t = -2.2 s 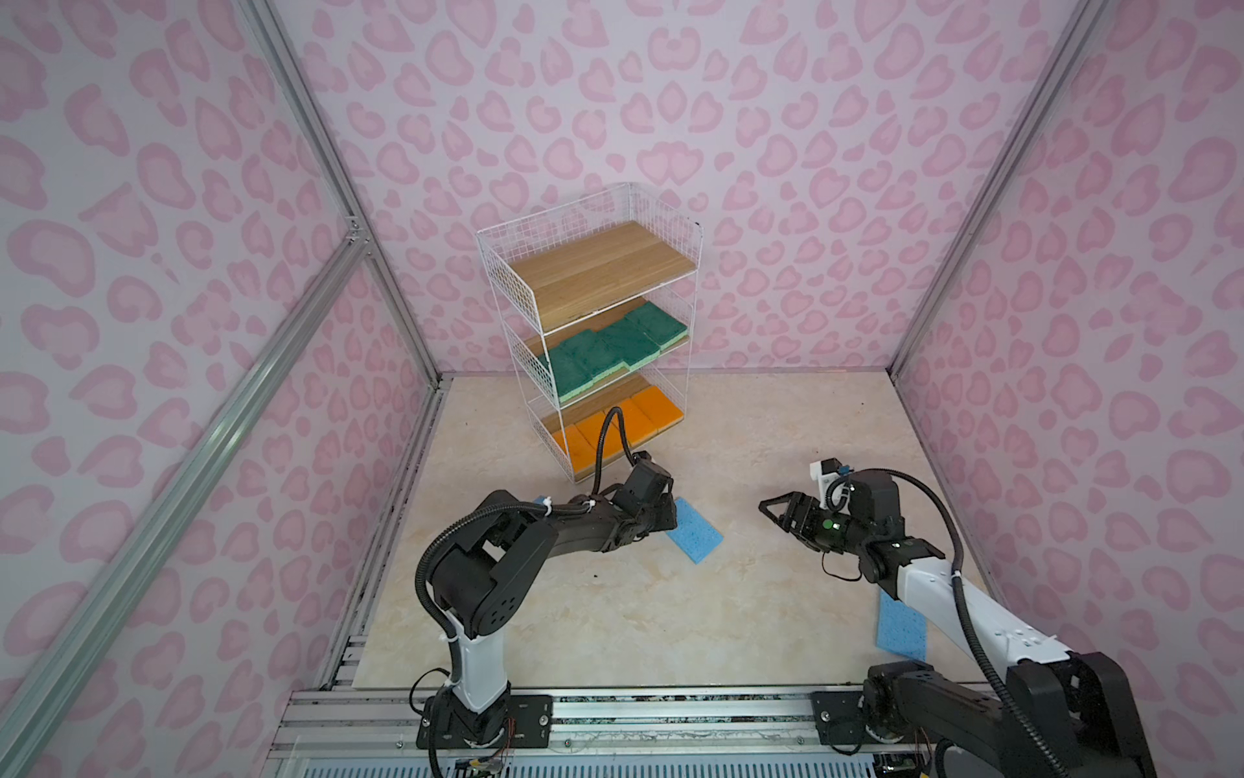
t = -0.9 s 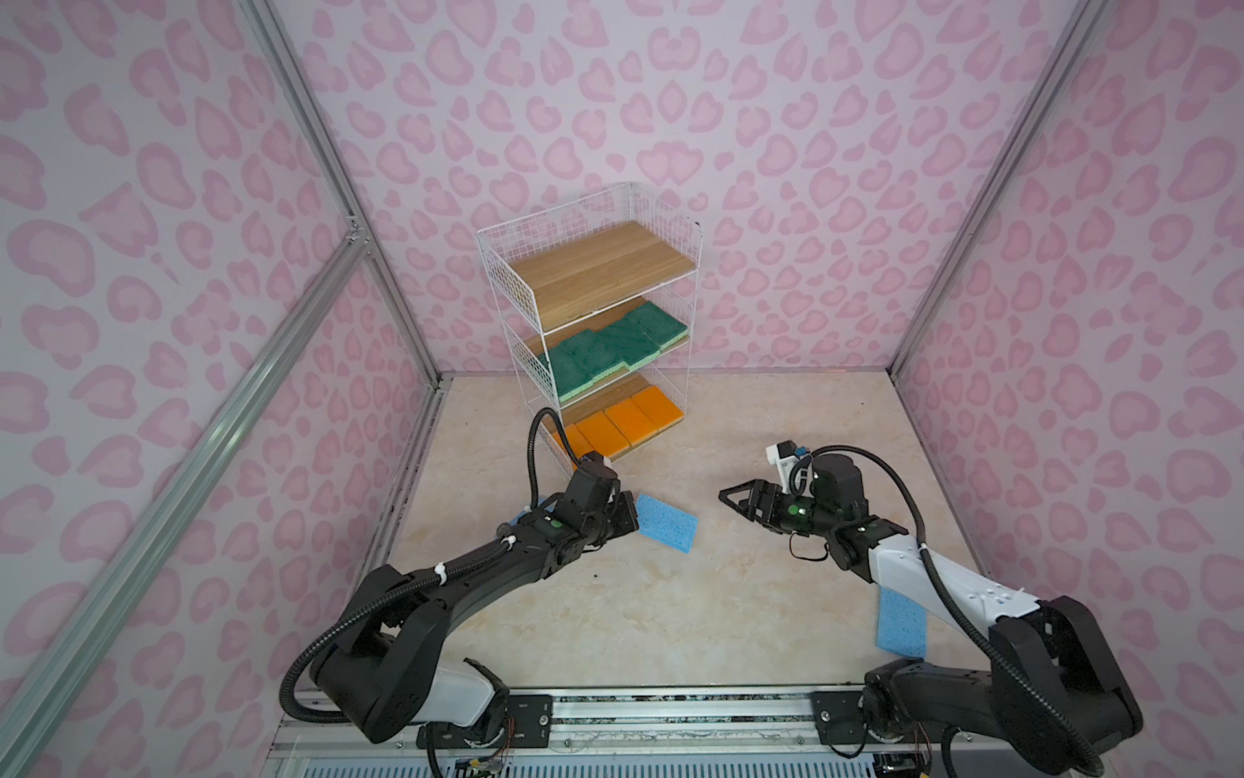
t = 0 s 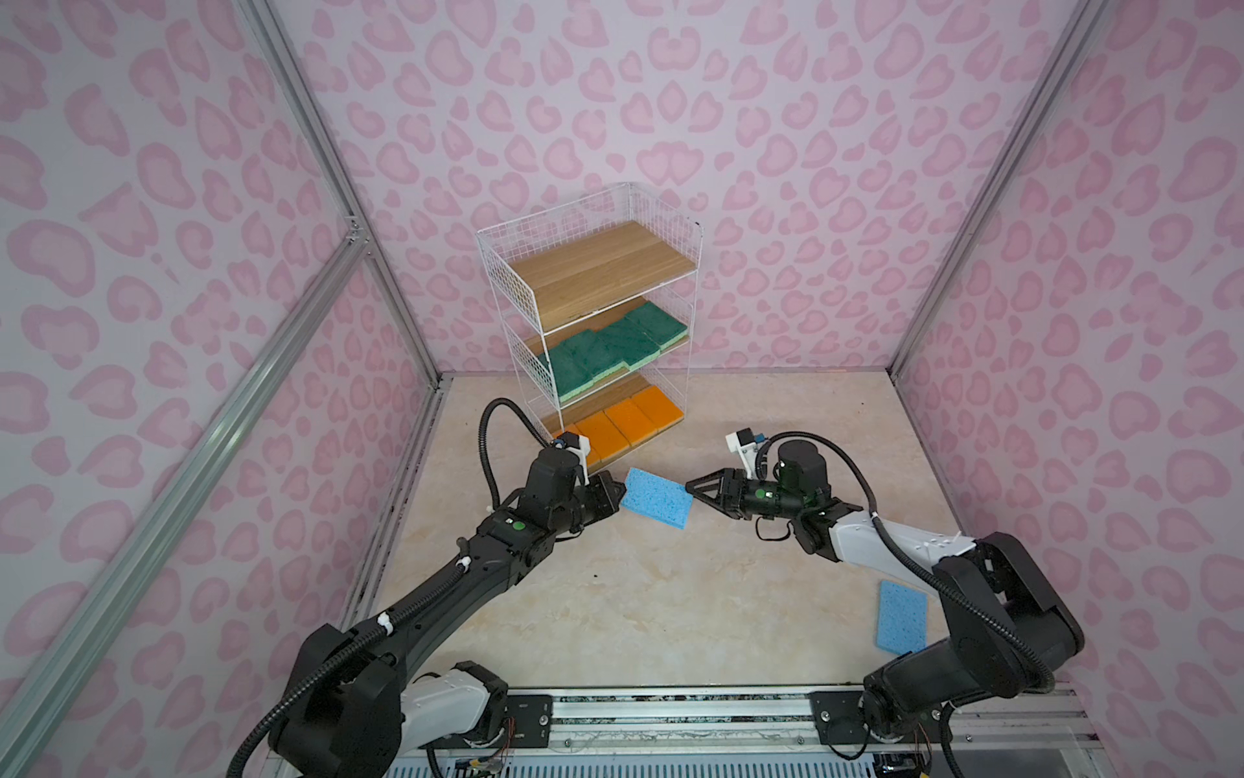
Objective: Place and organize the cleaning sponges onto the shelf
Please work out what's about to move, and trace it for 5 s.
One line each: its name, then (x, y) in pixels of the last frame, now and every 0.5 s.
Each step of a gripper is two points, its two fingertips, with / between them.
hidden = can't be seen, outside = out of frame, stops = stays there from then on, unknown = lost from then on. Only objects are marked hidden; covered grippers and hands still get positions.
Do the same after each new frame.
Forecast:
blue sponge: (657, 498) (660, 490) (667, 451) (667, 384) (651, 313) (611, 286) (574, 275) (550, 285) stops
robot's left gripper: (624, 488)/(626, 488) (620, 489)/(629, 485) (577, 515)/(619, 500) (558, 520)/(602, 506) (543, 533)/(588, 519) (542, 544)/(587, 529) stops
robot's right gripper: (687, 486)/(694, 492) (683, 483)/(684, 485) (689, 450)/(691, 450) (700, 367)/(702, 368) (673, 306)/(676, 306) (639, 271)/(642, 272) (599, 268)/(601, 270) (573, 280)/(576, 282) (558, 280)/(572, 286) stops

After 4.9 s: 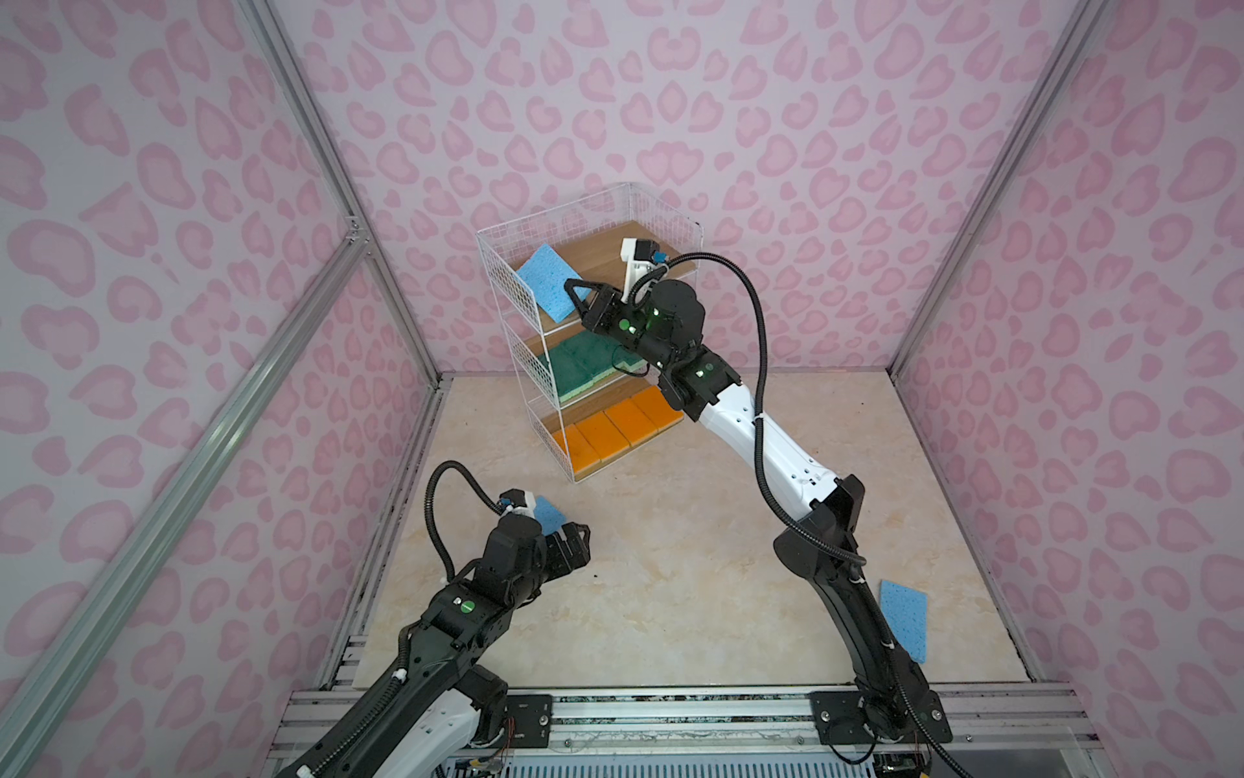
robot's left gripper: (545, 545)/(587, 529) (545, 546)/(587, 529) (547, 548)/(590, 531) (549, 548)/(591, 530) (549, 548)/(591, 531) (548, 547)/(590, 530) (533, 553)/(577, 533) (499, 572)/(539, 541) (495, 567)/(532, 534) (505, 541)/(532, 515) (517, 531)/(524, 525)
robot's right gripper: (565, 283)/(570, 285) (554, 277)/(577, 283) (565, 293)/(592, 291) (574, 299)/(614, 287) (575, 305)/(603, 294) (558, 310)/(585, 298) (562, 303)/(597, 289) (630, 317)/(664, 309) (693, 395)/(720, 393) (711, 423)/(737, 423) (716, 430)/(741, 430)

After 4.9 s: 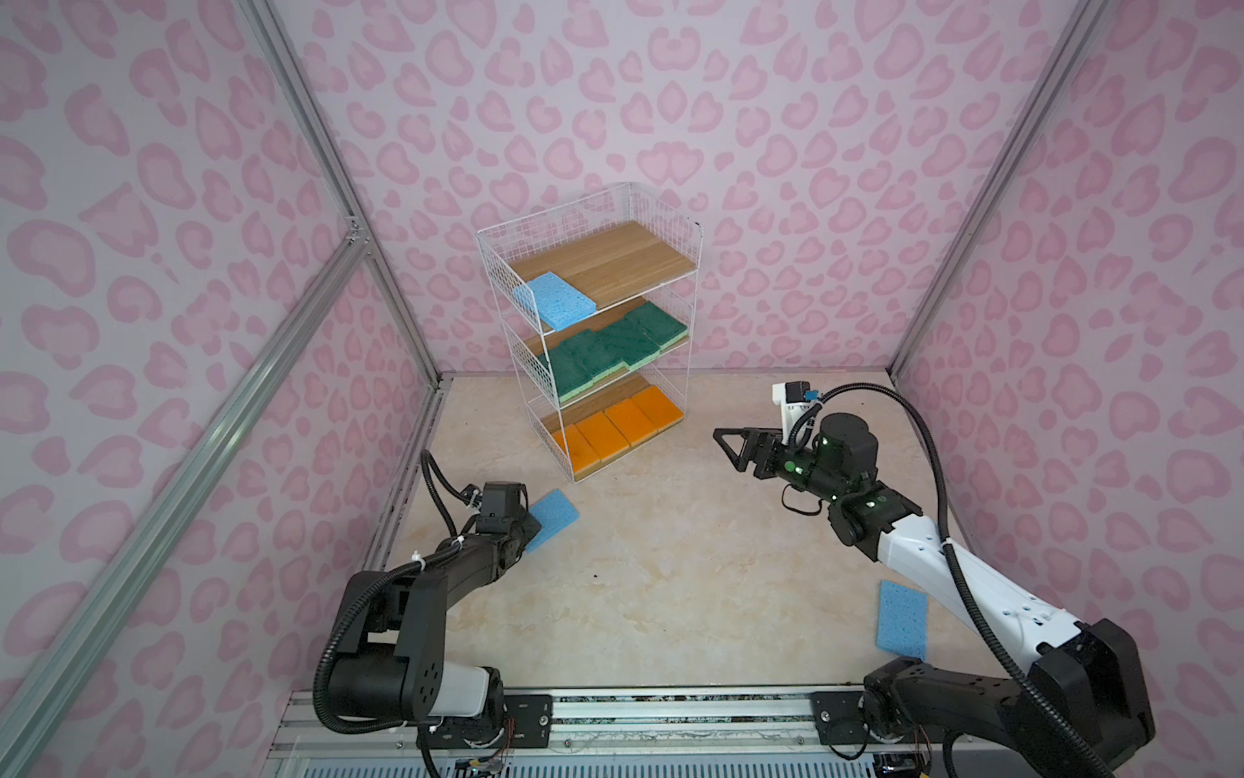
blue sponge: (546, 519) (570, 515) (622, 519) (649, 505) (657, 494) (659, 481) (665, 458) (692, 395) (660, 373) (636, 350) (618, 338)
robot's left gripper: (516, 532)/(524, 523) (542, 519)/(543, 518) (594, 513)/(595, 513) (622, 493)/(623, 493) (629, 480)/(630, 479) (622, 478)/(628, 476) (580, 484)/(615, 474) (556, 503)/(600, 492) (554, 508)/(598, 496) (552, 520)/(596, 507) (552, 521)/(596, 508)
robot's right gripper: (716, 432)/(742, 431) (720, 444)/(745, 444) (726, 457)/(746, 459) (710, 466)/(722, 468) (684, 472)/(691, 473) (680, 470)/(681, 470) (692, 439)/(692, 439) (727, 379)/(727, 379) (696, 357)/(697, 357) (668, 334)/(669, 334) (645, 324)/(646, 324)

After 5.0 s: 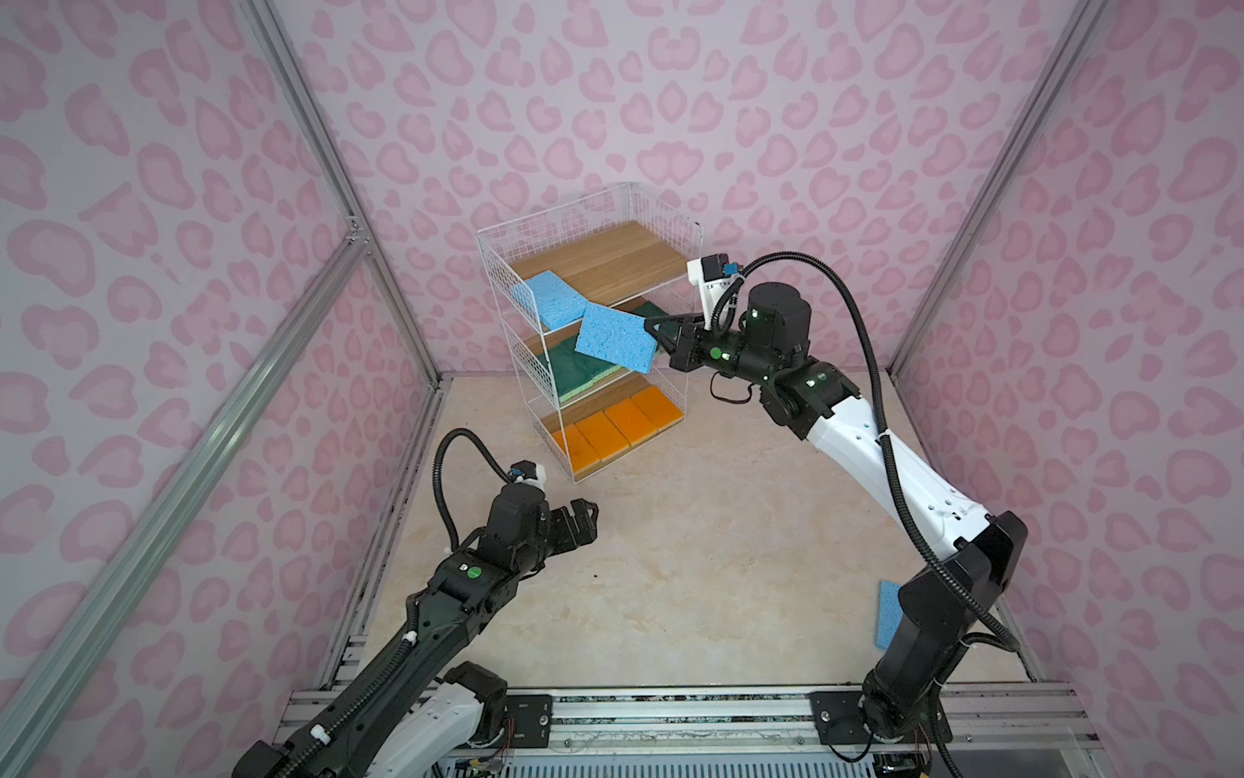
blue sponge: (618, 338) (622, 329) (628, 259) (607, 256) (592, 265) (589, 273) stops
blue sponge: (902, 619) (902, 619) hidden (902, 619) (902, 619) (902, 619) (902, 619) (902, 619) (902, 619) (902, 626) (884, 593)
robot's left gripper: (552, 521)/(596, 508) (553, 522)/(596, 509) (553, 522)/(596, 508) (552, 528)/(595, 514) (552, 527)/(594, 513) (550, 528)/(593, 514) (550, 528)/(593, 514) (570, 527)/(616, 519) (617, 520)/(662, 517) (634, 527)/(678, 524) (630, 526)/(675, 524)
robot's right gripper: (646, 324)/(647, 324) (655, 314)/(656, 313) (659, 251)/(660, 251) (640, 251)/(640, 251) (624, 263)/(626, 264) (614, 265)/(620, 268) (620, 266)/(642, 273) (706, 332)/(735, 339) (841, 478)/(885, 508) (881, 567)/(915, 617) (859, 553)/(886, 593)

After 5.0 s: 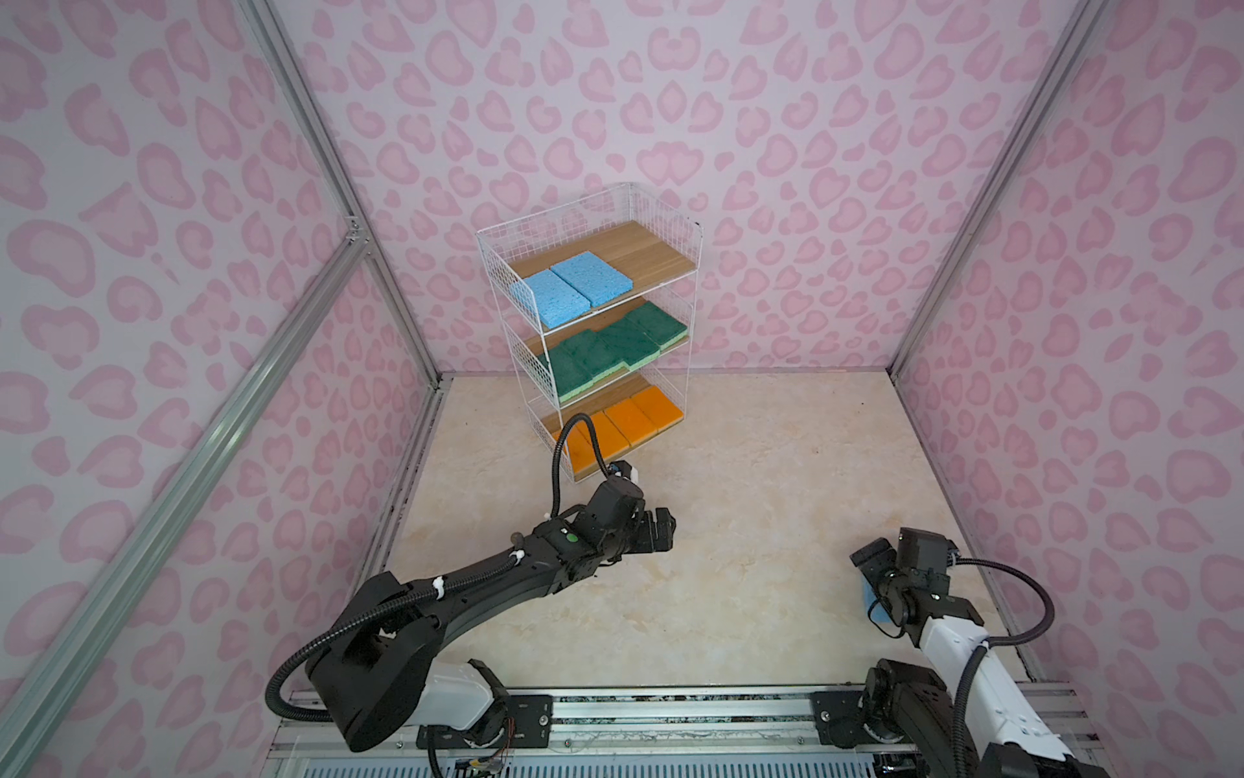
blue sponge: (884, 593) (826, 562) (826, 562) (819, 558) (802, 552) (771, 541) (758, 537) stops
robot's left gripper: (630, 526)/(675, 524) (618, 535)/(663, 532) (618, 539)/(664, 536) (627, 538)/(672, 535) (625, 540)/(670, 537) (615, 543)/(659, 539) (611, 526)/(650, 519) (619, 530)/(657, 523) (674, 515)/(713, 517) (707, 513)/(744, 518) (707, 518)/(745, 523)
robot's right gripper: (859, 553)/(886, 593) (727, 500)/(751, 520) (805, 486)/(827, 514) (834, 547)/(852, 575) (805, 551)/(817, 565) (756, 535)/(758, 537) (681, 499)/(683, 501) (719, 505)/(736, 513) (784, 556)/(801, 570) (772, 569)/(784, 582) (784, 558)/(793, 569)

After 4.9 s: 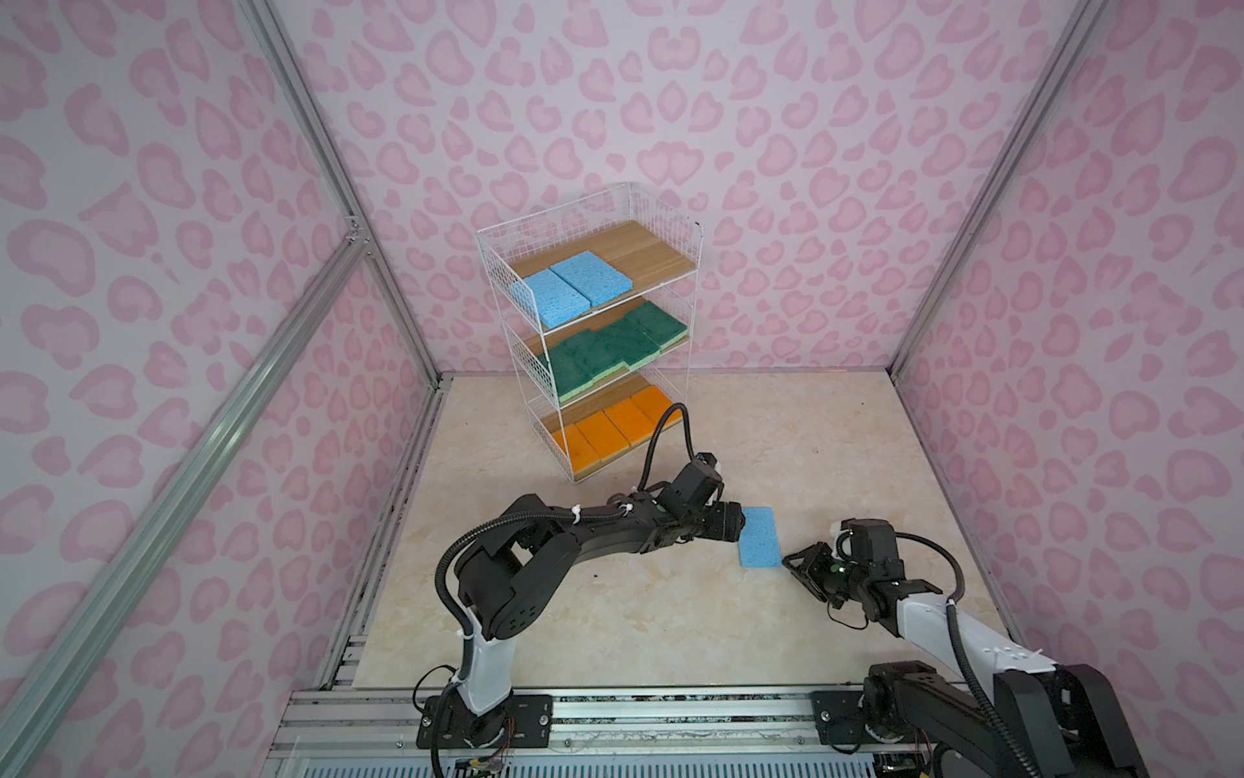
blue sponge: (758, 537) (756, 534) (754, 533) (753, 530) (751, 529) (750, 529) (748, 526) (744, 520) (739, 513) stops
robot's left gripper: (708, 517)/(745, 522) (706, 526)/(743, 530) (713, 522)/(749, 526) (706, 524)/(746, 528) (686, 506)/(730, 510) (675, 506)/(717, 510) (701, 517)/(740, 522) (706, 520)/(745, 525) (713, 518)/(748, 523) (723, 520)/(740, 522) (726, 522)/(736, 523)
robot's right gripper: (784, 561)/(793, 571) (772, 552)/(783, 566) (773, 551)/(778, 557) (777, 541)/(778, 542) (783, 527)/(783, 528) (771, 531)/(787, 545) (760, 552)/(774, 570) (763, 537)/(772, 552) (759, 525)/(766, 538) (751, 515)/(762, 526) (753, 519)/(754, 520)

